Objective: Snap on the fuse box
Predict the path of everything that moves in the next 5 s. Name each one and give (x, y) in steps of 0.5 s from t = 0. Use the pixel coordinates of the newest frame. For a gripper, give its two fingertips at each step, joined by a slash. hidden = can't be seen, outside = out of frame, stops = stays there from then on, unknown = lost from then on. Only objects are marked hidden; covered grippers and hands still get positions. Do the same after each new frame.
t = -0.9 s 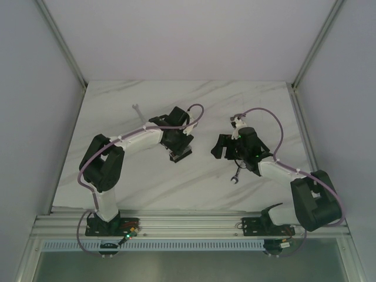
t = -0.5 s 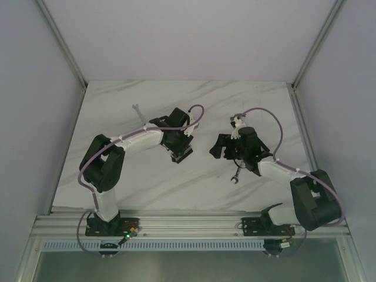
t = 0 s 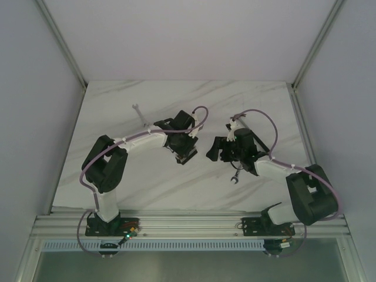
black fuse box: (186, 156) (192, 162) (192, 162) (192, 162) (192, 165) (191, 165) (190, 166) (184, 167) stops
clear fuse box cover: (185, 153) (191, 160) (192, 160) (192, 160) (192, 164) (191, 164) (190, 164) (185, 166) stops
robot's left gripper: (181, 152)/(187, 157) (184, 158)/(195, 164) (185, 150)/(194, 153) (190, 154)/(194, 155) (185, 166)/(189, 165) (181, 168)/(186, 167) (186, 170)/(188, 169) (184, 181)/(187, 179) (166, 168)/(175, 164) (121, 153)/(136, 143) (96, 155)/(114, 146)
robot's right gripper: (207, 154)/(220, 154) (200, 150)/(212, 151) (198, 153)/(206, 153) (197, 153)/(202, 153) (188, 154)/(196, 154) (192, 157)/(201, 158) (189, 166)/(194, 166) (184, 161)/(189, 161) (191, 158)/(201, 157) (241, 139)/(261, 142) (260, 141)/(280, 146)

